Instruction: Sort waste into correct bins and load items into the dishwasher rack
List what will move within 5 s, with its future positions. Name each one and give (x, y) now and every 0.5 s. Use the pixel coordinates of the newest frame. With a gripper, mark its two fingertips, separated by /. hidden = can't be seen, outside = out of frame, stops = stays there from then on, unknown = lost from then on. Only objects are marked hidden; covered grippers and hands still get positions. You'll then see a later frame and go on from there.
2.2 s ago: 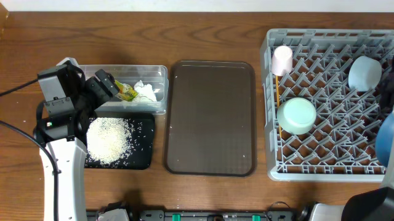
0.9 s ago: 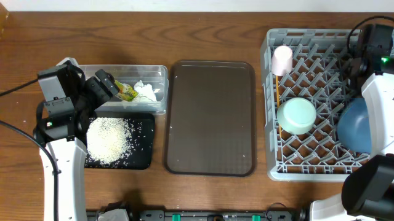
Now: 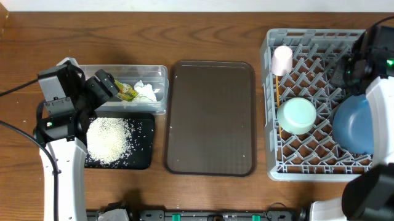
robot's right gripper: (343, 79)/(343, 79) (371, 97)/(371, 97) (371, 103)/(371, 103) (341, 77)/(348, 81) (296, 67)/(327, 62) (302, 70)/(335, 64) (302, 73)/(335, 68) (320, 83)/(363, 77) (336, 130)/outside (307, 127)/(356, 118) (292, 121)/(331, 116)

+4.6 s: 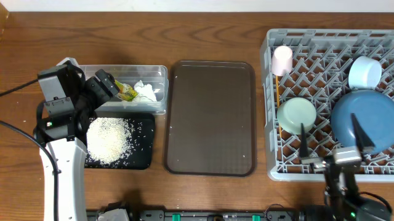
robot's left gripper: (88, 95)/(111, 77) (88, 95)/(111, 77) (88, 95)/(111, 77) (88, 95)/(111, 77) (95, 116)/(118, 97) (108, 136)/(128, 117) (112, 137)/(128, 120) (111, 136)/(129, 122) (115, 133)/(141, 127) (115, 126)/(146, 126) (116, 125)/(148, 127)
robot's right gripper: (301, 123)/(347, 114) (292, 121)/(330, 118) (291, 126)/(326, 125) stops

